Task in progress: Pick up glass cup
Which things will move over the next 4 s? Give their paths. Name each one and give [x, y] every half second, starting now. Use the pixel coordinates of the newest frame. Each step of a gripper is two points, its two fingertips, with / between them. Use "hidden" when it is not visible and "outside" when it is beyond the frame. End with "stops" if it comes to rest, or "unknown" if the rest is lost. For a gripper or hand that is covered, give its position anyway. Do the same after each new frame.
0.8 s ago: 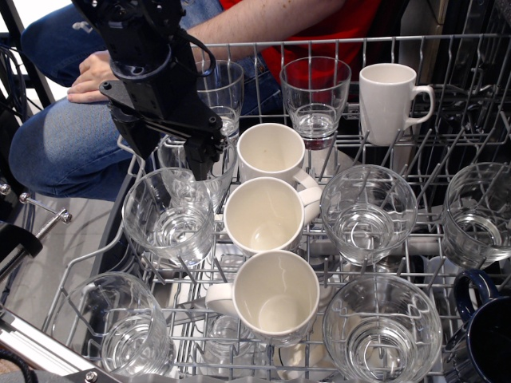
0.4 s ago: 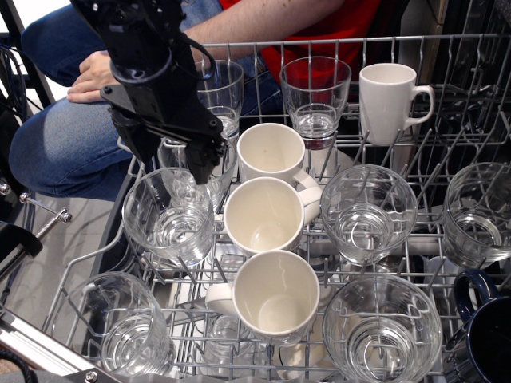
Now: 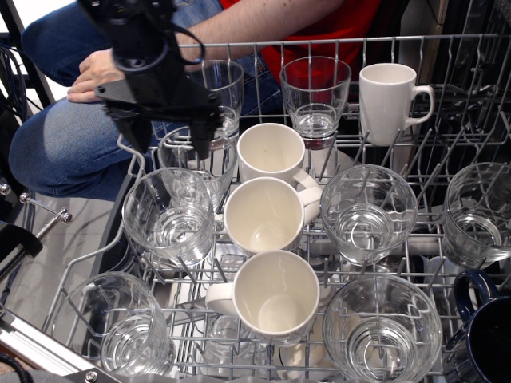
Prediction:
clear glass cup: [169, 217] [169, 217] [169, 217] [169, 217] [169, 217] [166, 218] [161, 217] [156, 194] [150, 156]
black robot gripper: [142, 152]/[203, 159] [155, 169]/[213, 168] [168, 186]/[223, 176] [181, 203]/[233, 185] [178, 218]/[227, 198] [185, 223]/[218, 211] [195, 217]/[212, 213] [192, 185]/[210, 185] [188, 139]/[208, 144]

